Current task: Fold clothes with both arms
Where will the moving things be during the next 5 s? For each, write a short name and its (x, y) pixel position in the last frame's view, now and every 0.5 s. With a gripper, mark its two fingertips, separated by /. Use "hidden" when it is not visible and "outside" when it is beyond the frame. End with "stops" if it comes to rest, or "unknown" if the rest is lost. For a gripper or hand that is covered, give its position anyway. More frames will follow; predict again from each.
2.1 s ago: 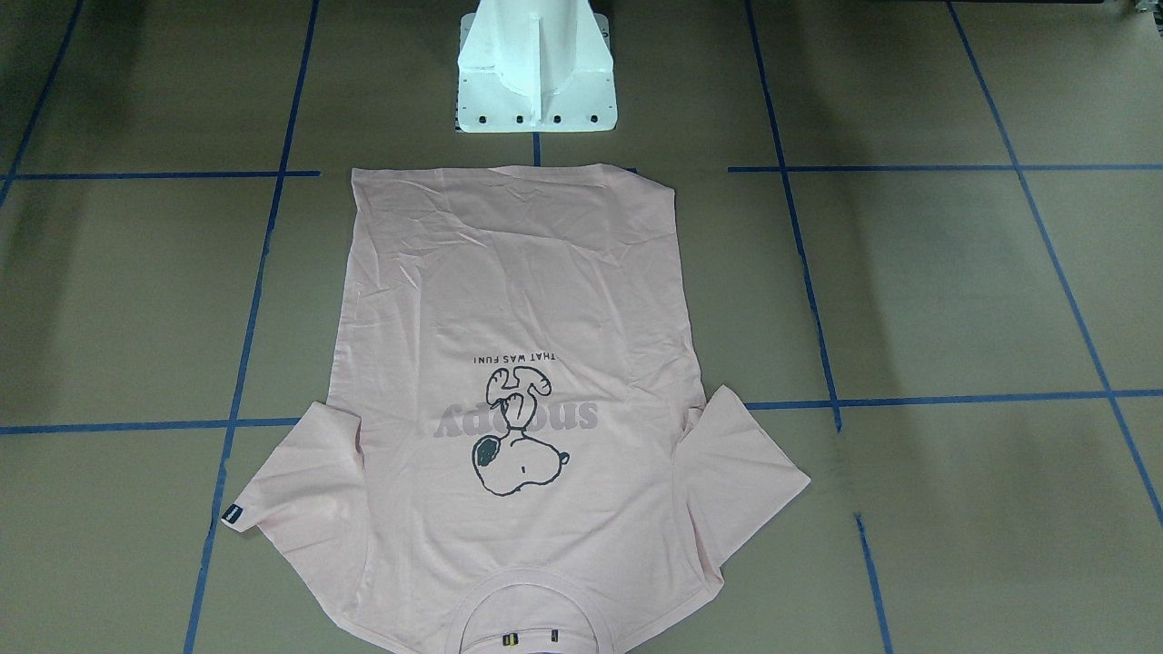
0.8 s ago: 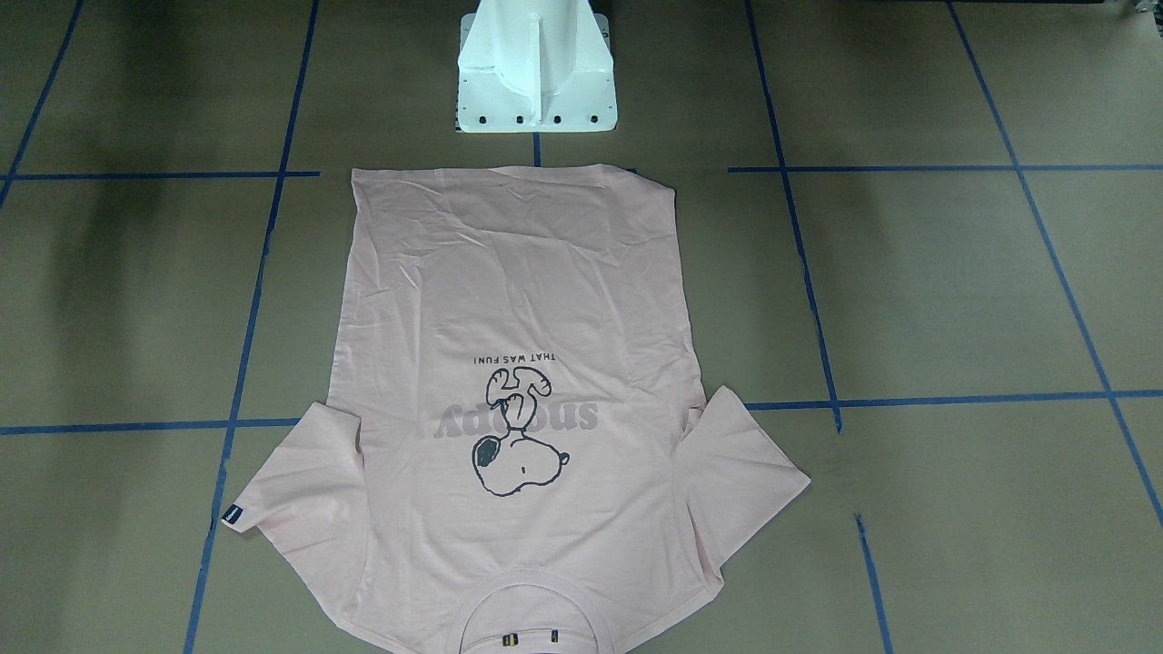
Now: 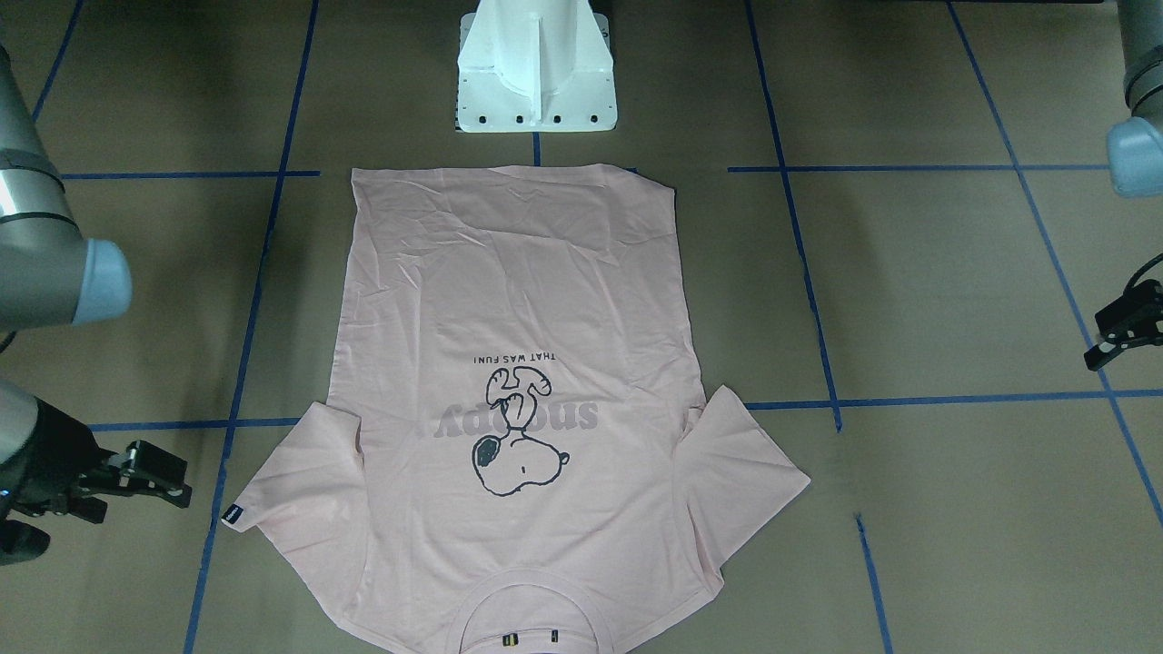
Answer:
robot's left gripper: outside/(1091, 366) (1137, 404)/(1056, 380) (1134, 405)/(1052, 381) (1133, 404)/(1052, 380) (1132, 403)/(1051, 380) (1132, 403)/(1051, 379) (1133, 402)/(1052, 379) (1134, 402)/(1053, 378) (1134, 402)/(1053, 378) (1134, 402)/(1053, 378) (1125, 406)/(1045, 383)
robot's right gripper: (187, 502)/(108, 517) (274, 532)/(201, 547) (274, 521)/(202, 536) (267, 514)/(196, 529) (274, 510)/(209, 524) (261, 517)/(236, 522) (264, 516)/(263, 516) (339, 470)/(337, 470) (407, 493)/(405, 493) (432, 520)/(430, 520) (464, 509)/(423, 519)

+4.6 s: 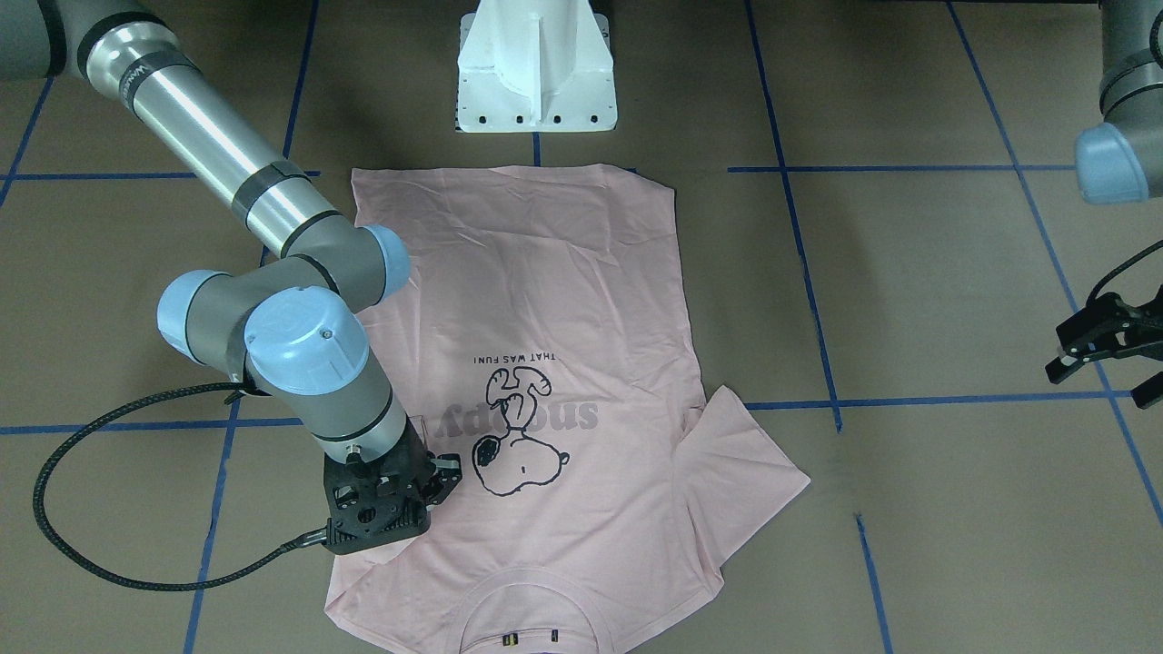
robot's left gripper: (1133, 403)/(1052, 379) (1107, 408)/(1028, 389) (954, 422)/(883, 423) (867, 449)/(804, 461) (828, 466)/(767, 479) (825, 473)/(768, 485) (814, 479)/(777, 487) (789, 486)/(789, 486) (762, 468)/(761, 468) (632, 473)/(631, 473) (607, 475)/(591, 481)
robot's right gripper: (436, 519)/(434, 519) (475, 501)/(418, 513) (451, 423)/(370, 424) (373, 333)/(290, 330) (361, 325)/(279, 322) (361, 325)/(279, 321) (361, 325)/(280, 322) (357, 327)/(276, 323) stops

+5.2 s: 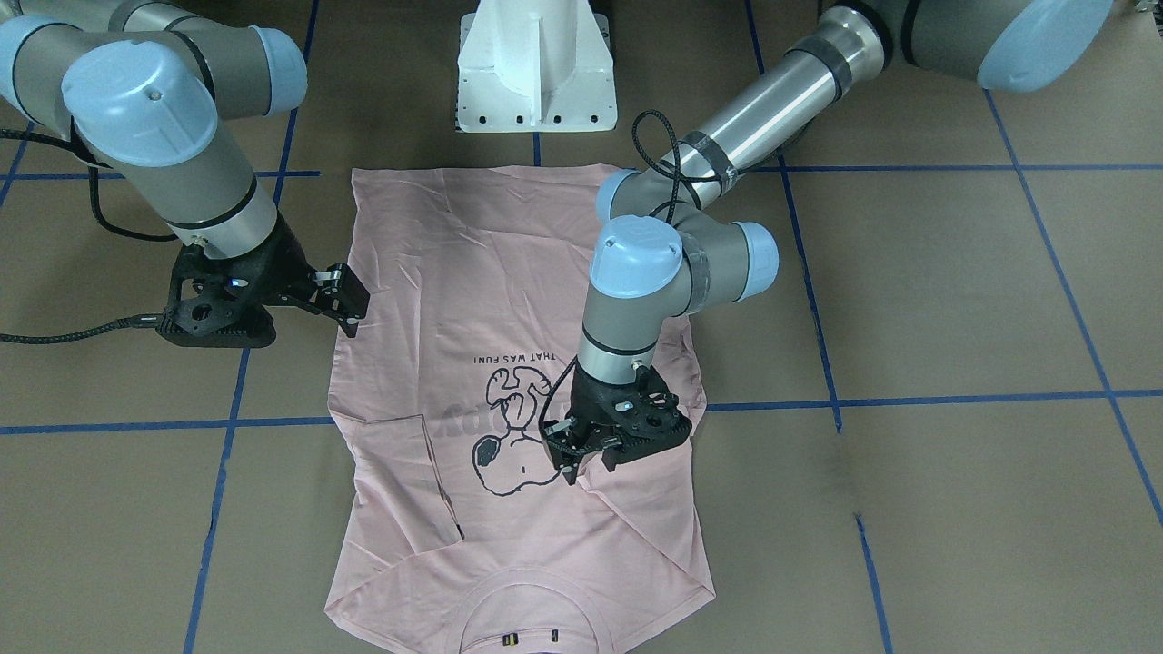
robot's left gripper: (604, 469)/(572, 479) (630, 387)/(565, 394) (711, 284)/(644, 280) (729, 252)/(661, 245) (726, 250)/(658, 242) (724, 248)/(656, 240) (723, 246)/(655, 238) (724, 247)/(656, 239) (724, 249)/(656, 241) (713, 232)/(650, 233) (681, 196)/(629, 209)
robot's right gripper: (353, 332)/(274, 331) (353, 303)/(277, 301) (369, 248)/(306, 249) (397, 205)/(340, 204) (401, 187)/(345, 184) (393, 184)/(338, 180) (388, 183)/(336, 177) (378, 179)/(359, 177) (372, 178)/(371, 178) stops

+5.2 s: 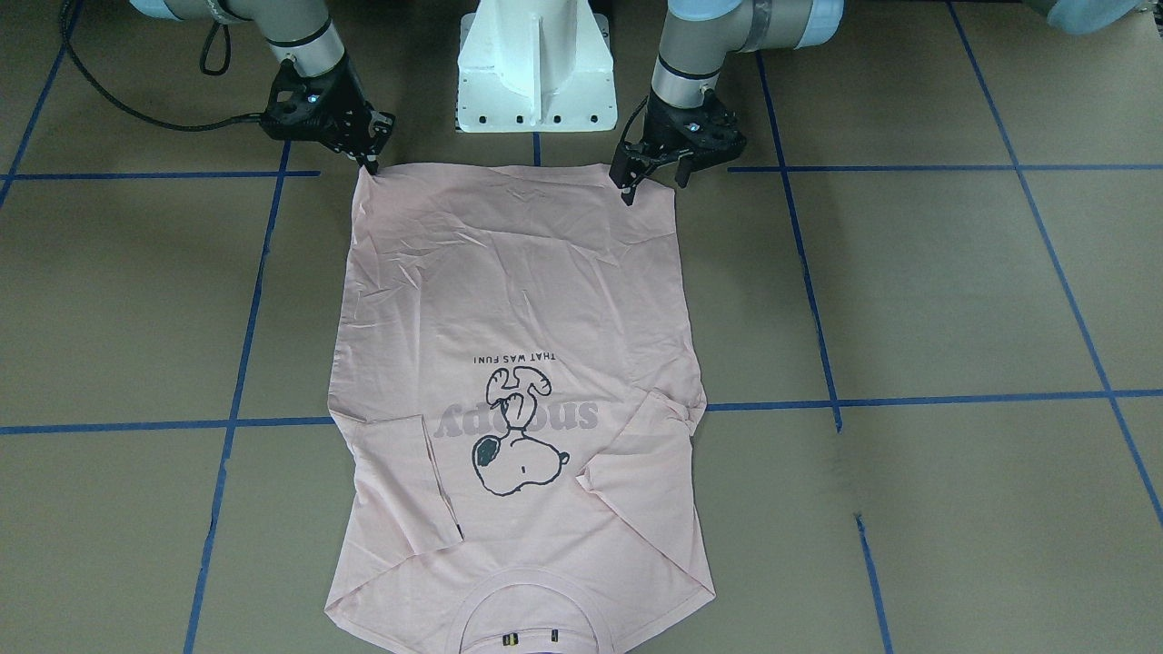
pink Snoopy T-shirt: (518, 416) (518, 416) (518, 416) (518, 416) (518, 416) (518, 415) (518, 412) (514, 373) (508, 306) (510, 314) (511, 341)
robot's left gripper: (677, 188)/(627, 204) (683, 190)/(636, 209) (680, 184)/(634, 203) (676, 178)/(632, 196) (655, 185)/(644, 190) (645, 181)/(645, 181) (645, 172)/(644, 173) (648, 134)/(648, 134) (643, 89)/(642, 89) (652, 106)/(651, 106) (674, 177)/(674, 177)
robot's right gripper: (375, 173)/(373, 173) (376, 172)/(375, 172) (377, 172)/(375, 172) (376, 173)/(374, 173) (376, 173)/(374, 173) (375, 174)/(374, 174) (374, 166)/(373, 166) (375, 123)/(374, 123) (362, 38)/(360, 39) (380, 68)/(378, 68) (366, 186)/(364, 186)

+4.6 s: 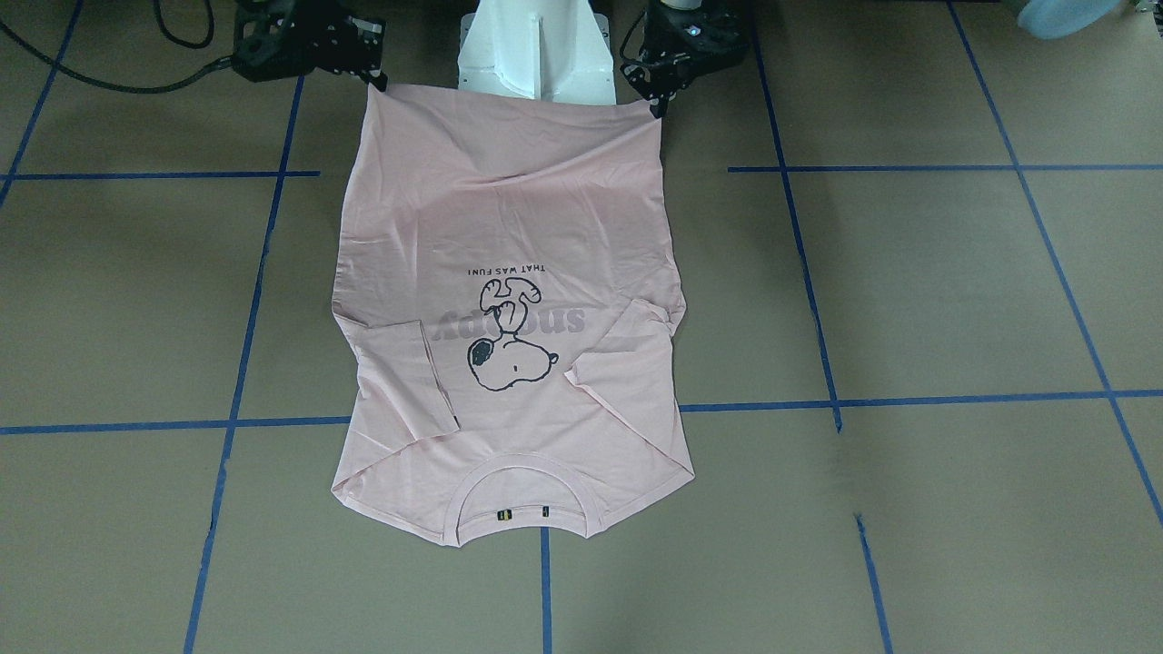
pink Snoopy T-shirt: (511, 318) (511, 348) (512, 378) (512, 391) (512, 396) (513, 399) stops
robot's left gripper: (657, 120)/(657, 120) (677, 196)/(676, 196) (687, 291)/(687, 291) (704, 387)/(704, 387) (709, 435)/(708, 435) (719, 456)/(718, 456) (706, 458)/(705, 459) (710, 454)/(691, 464) (733, 437)/(673, 463) (730, 425)/(668, 449) (727, 421)/(666, 444)
robot's right gripper: (385, 92)/(384, 92) (350, 219)/(349, 219) (356, 334)/(355, 334) (342, 432)/(341, 432) (337, 484)/(335, 484) (333, 517)/(331, 516) (346, 513)/(343, 512) (361, 507)/(335, 500) (357, 456)/(294, 446) (371, 365)/(309, 358) (374, 336)/(317, 331)

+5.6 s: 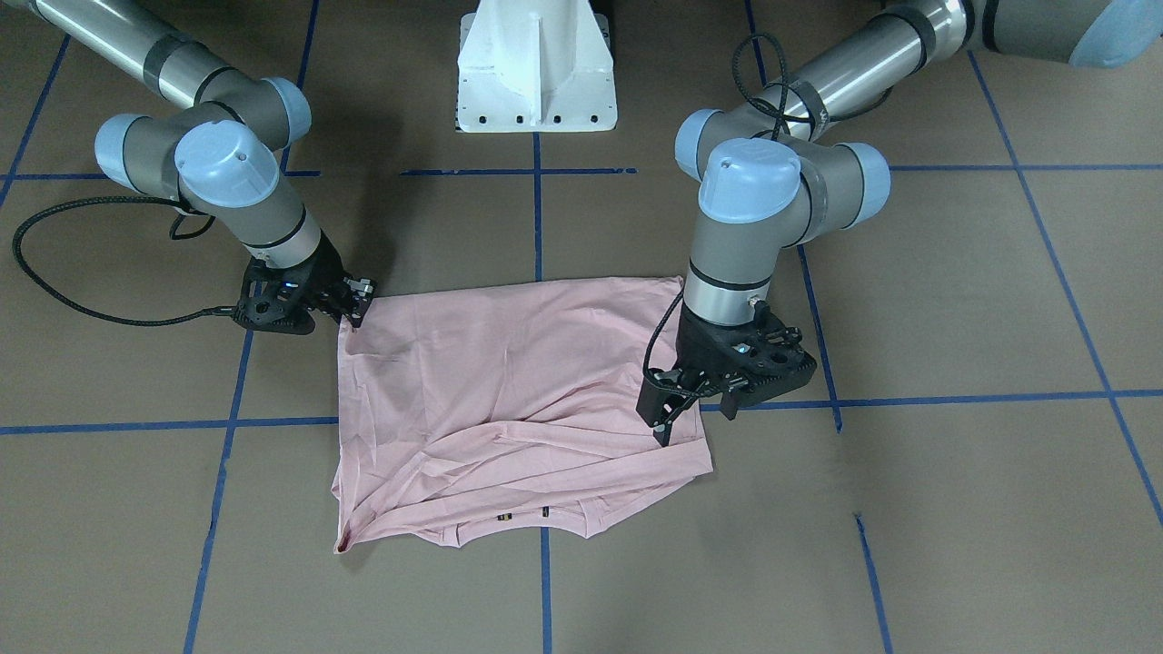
pink Snoopy T-shirt: (516, 405) (503, 376) (491, 346) (480, 313) (469, 281) (468, 274) (468, 274) (469, 275) (475, 282) (516, 321) (538, 342)
robot's left gripper: (724, 419)/(663, 442) (723, 417)/(661, 440) (735, 410)/(674, 432) (737, 402)/(676, 423) (699, 328)/(647, 352) (676, 286)/(629, 312) (671, 275)/(627, 300) (656, 286)/(641, 295) (661, 305)/(661, 305) (690, 381)/(689, 381) (671, 484)/(670, 484)
robot's right gripper: (362, 324)/(346, 323) (357, 274)/(356, 274) (402, 155)/(401, 155) (445, 99)/(424, 101) (470, 107)/(417, 114) (473, 119)/(417, 128) (480, 117)/(423, 127) (480, 116)/(424, 126) (479, 117)/(423, 127) (473, 126)/(416, 135) (464, 138)/(407, 146)

